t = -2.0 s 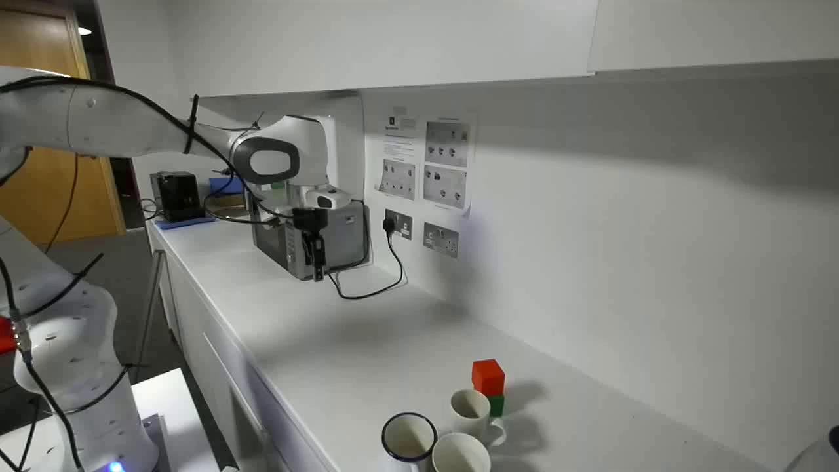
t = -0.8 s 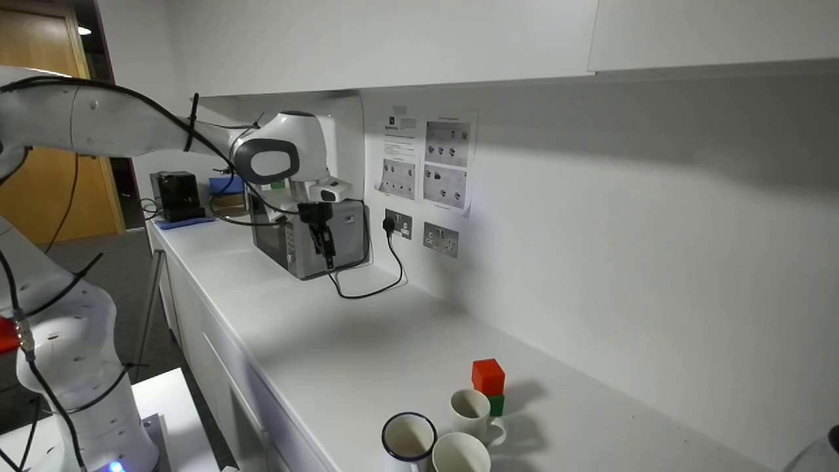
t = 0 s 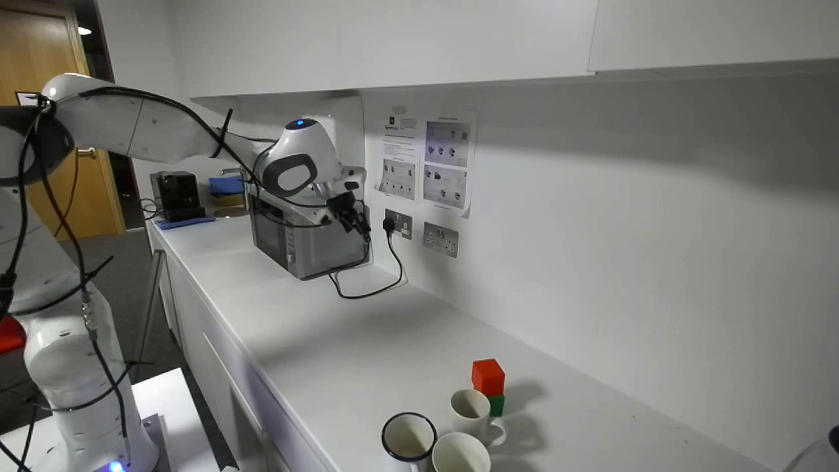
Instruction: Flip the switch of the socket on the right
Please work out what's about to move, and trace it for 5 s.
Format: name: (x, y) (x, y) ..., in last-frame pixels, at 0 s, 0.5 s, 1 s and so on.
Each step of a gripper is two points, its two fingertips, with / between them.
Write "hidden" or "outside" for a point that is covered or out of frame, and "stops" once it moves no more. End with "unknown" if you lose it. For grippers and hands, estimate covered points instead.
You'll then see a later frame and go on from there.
gripper: (369, 242)/(351, 231) (385, 236)/(366, 227) (396, 229)/(377, 220) (412, 230)/(393, 222) (431, 240)/(414, 231) (432, 240)/(417, 233) (432, 240)/(417, 233) (431, 241)/(418, 235) (425, 241)/(423, 240) (427, 239)/(427, 239) (431, 242)/(431, 242)

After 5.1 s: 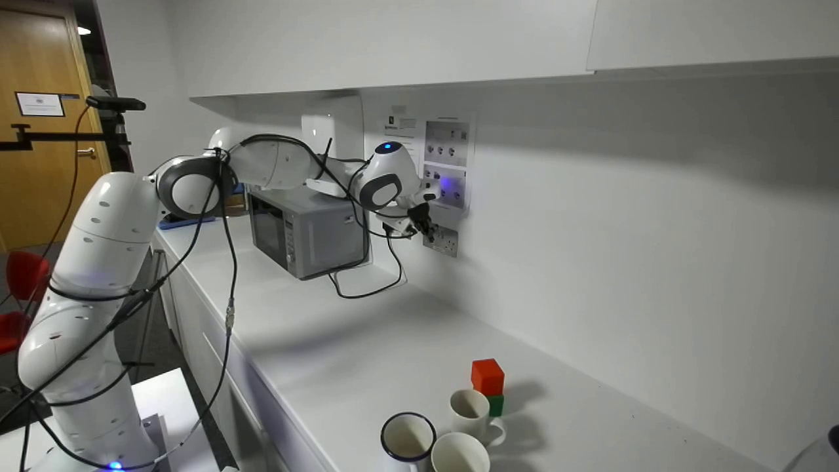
gripper: (432, 242)/(432, 242) (434, 241)/(434, 241) (437, 240)/(437, 240) (441, 239)/(440, 239) (441, 239)/(441, 239) (441, 240)/(441, 240) (443, 242)/(443, 242) (426, 248)/(426, 248) (418, 250)/(418, 250) (404, 257)/(404, 257) (382, 266)/(382, 266)

